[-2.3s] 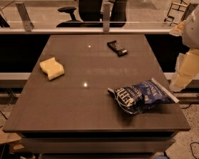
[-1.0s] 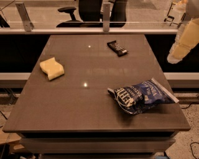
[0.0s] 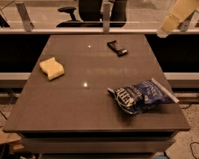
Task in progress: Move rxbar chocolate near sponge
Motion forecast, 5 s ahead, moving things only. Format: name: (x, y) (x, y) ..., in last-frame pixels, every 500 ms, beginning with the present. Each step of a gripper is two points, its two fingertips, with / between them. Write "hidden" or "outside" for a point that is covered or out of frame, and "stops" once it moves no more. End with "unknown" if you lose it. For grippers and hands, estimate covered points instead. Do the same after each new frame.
robot gripper with yellow fingers: (160, 36)/(172, 0) (152, 27)/(174, 0) (144, 18)/(177, 0) (137, 11)/(178, 2) (132, 13)/(175, 7) (127, 17)/(169, 8) (120, 20)/(158, 15) (111, 24)/(145, 23) (105, 29)/(136, 29) (100, 36)/(134, 34) (98, 41)/(133, 38)

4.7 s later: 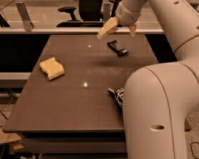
robot gripper with yellow fingers: (99, 38)/(133, 36) (98, 43)/(133, 39) (97, 46)/(132, 43) (99, 48)/(133, 43) (101, 49)/(133, 44) (103, 50)/(133, 45) (105, 52)/(129, 45) (110, 53)/(126, 47) (113, 53)/(125, 47) stops

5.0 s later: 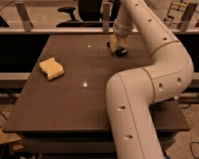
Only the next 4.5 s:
black chocolate rxbar: (117, 49) (114, 49) (115, 46) (109, 52) stops
robot gripper with yellow fingers: (113, 53)/(124, 47) (112, 51)/(120, 47) (113, 45)/(118, 44) (116, 36)/(118, 36) (117, 32)/(118, 32) (117, 30)/(119, 30) (118, 29)/(119, 29) (119, 29)/(120, 29) (118, 30)/(120, 30) (118, 30)/(120, 31)

